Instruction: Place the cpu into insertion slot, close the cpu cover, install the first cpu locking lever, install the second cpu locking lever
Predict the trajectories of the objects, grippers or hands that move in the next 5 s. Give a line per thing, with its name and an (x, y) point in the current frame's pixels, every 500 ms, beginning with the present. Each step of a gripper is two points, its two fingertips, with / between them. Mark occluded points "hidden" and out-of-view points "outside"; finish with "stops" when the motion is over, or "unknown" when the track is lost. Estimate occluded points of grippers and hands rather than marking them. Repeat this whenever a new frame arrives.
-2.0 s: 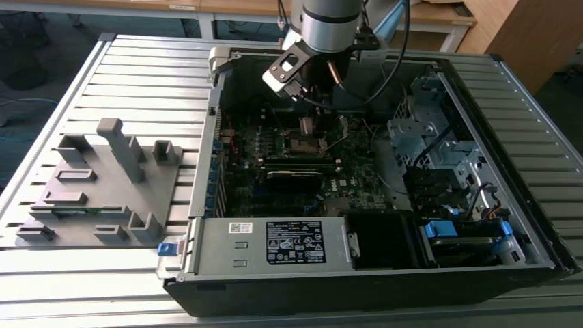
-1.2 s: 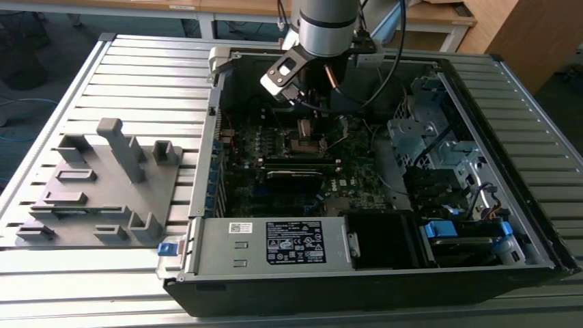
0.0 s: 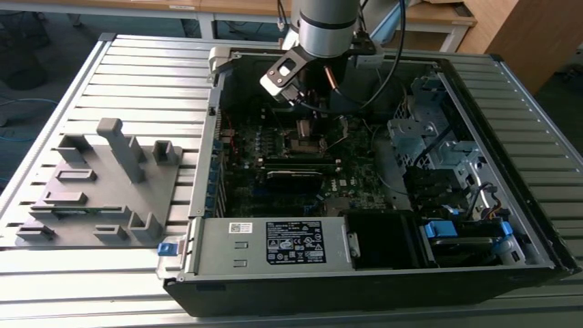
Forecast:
gripper: (317, 139)/(313, 122) (317, 139)/(313, 122) (317, 140)/(313, 123) (316, 142)/(312, 125) (314, 144)/(312, 127) (312, 145)/(311, 128) stops

